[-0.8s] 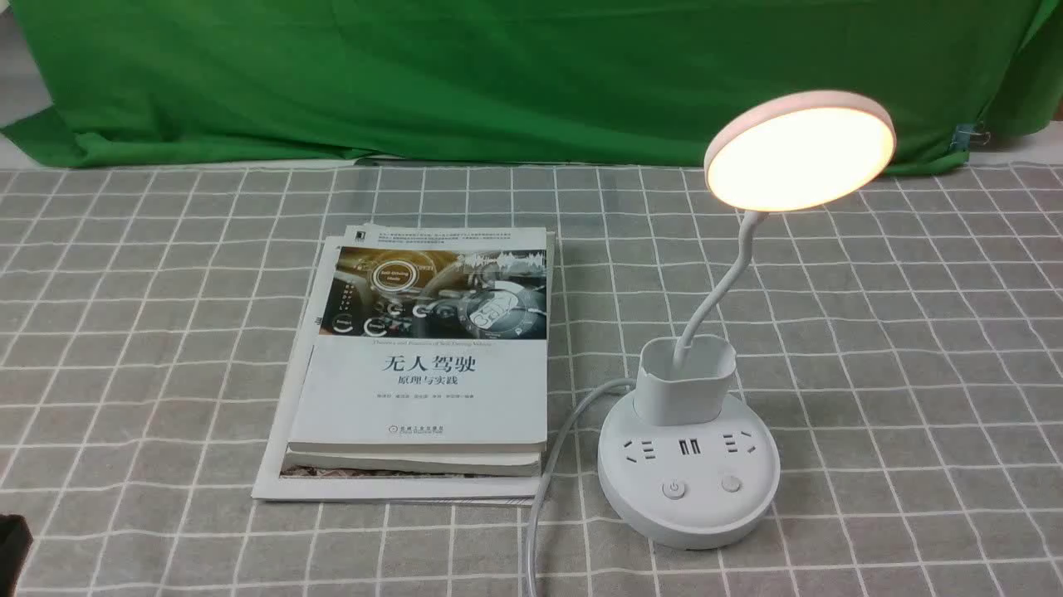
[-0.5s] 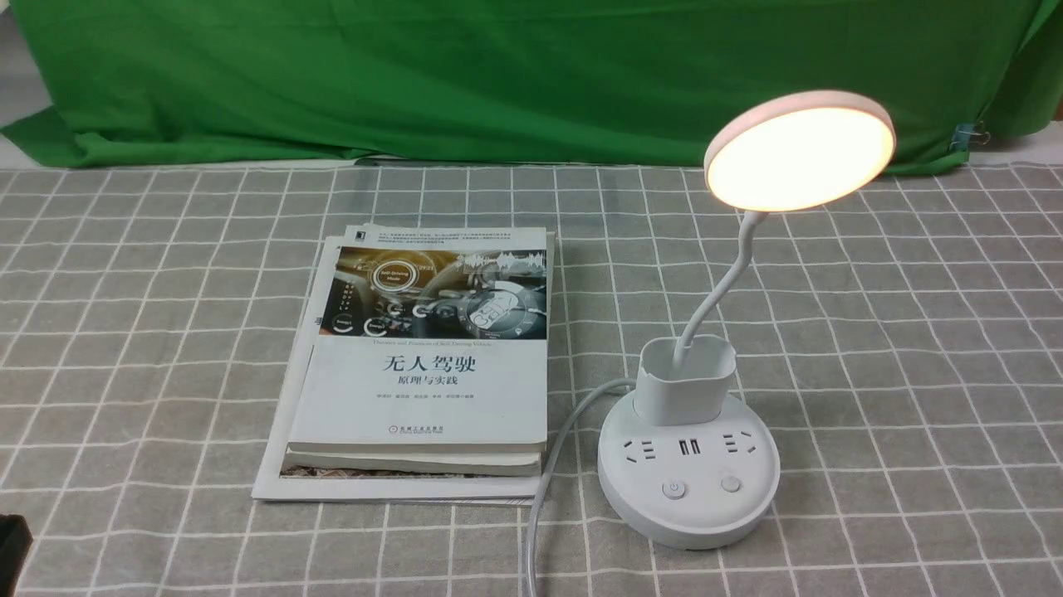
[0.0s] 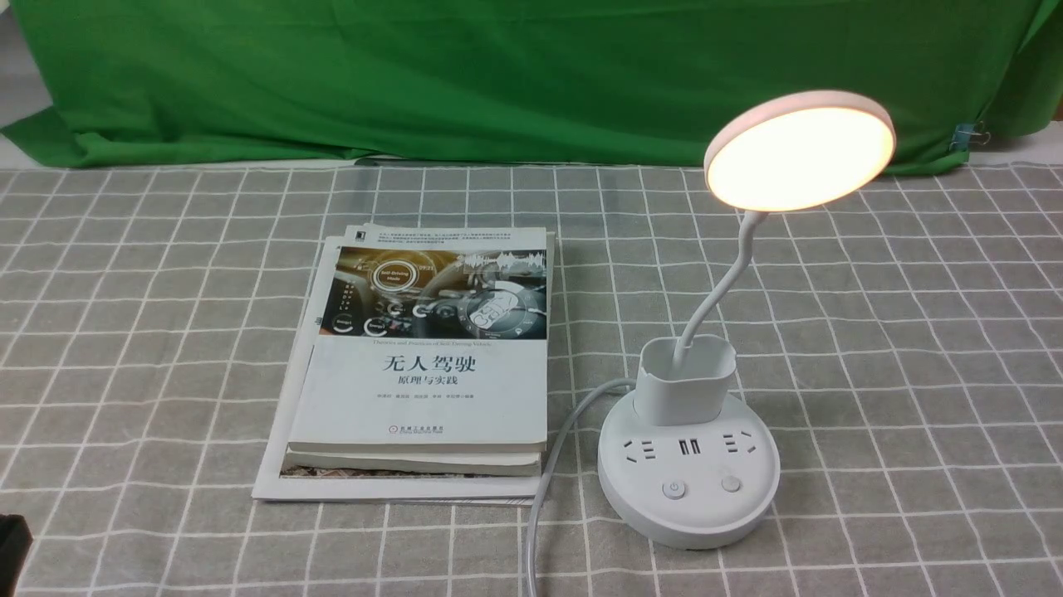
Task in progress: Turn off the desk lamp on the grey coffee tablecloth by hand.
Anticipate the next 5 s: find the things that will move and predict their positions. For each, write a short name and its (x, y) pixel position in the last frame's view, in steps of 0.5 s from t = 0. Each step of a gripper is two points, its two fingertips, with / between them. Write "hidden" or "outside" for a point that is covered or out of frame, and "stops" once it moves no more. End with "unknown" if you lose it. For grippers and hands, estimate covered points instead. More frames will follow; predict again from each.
black robot gripper: outside outside outside outside outside (701, 484)/(693, 461) (691, 459)/(683, 439) (679, 483)/(671, 463) (677, 475)/(669, 455) (675, 468)/(666, 448) (668, 459)/(660, 439)

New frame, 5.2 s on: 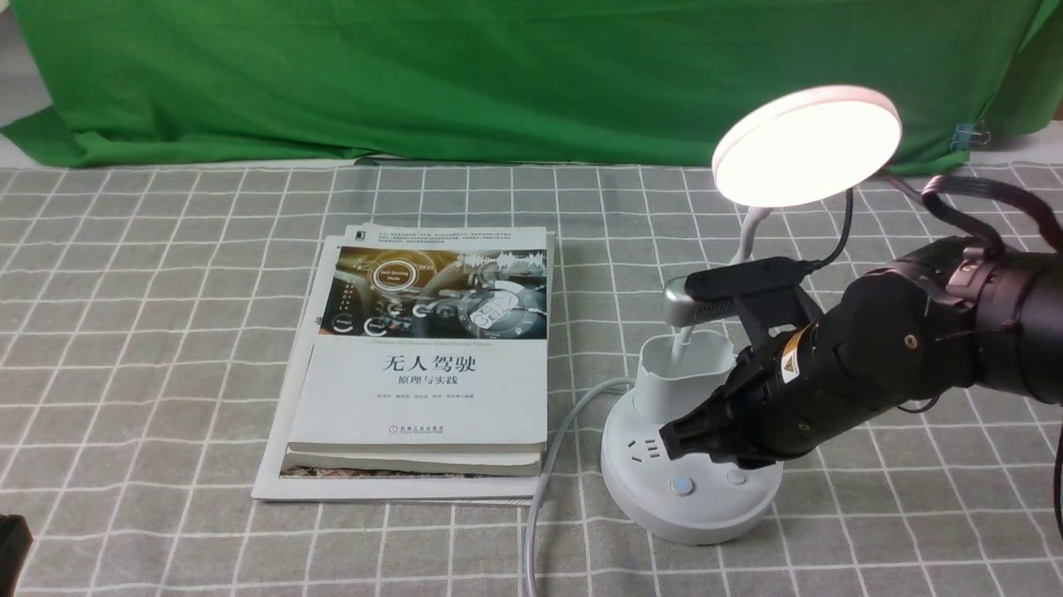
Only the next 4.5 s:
black robot gripper: (669, 453)/(661, 433) (668, 471)/(659, 449) (676, 449)/(668, 428) (880, 509)/(865, 486) outside outside outside outside outside outside

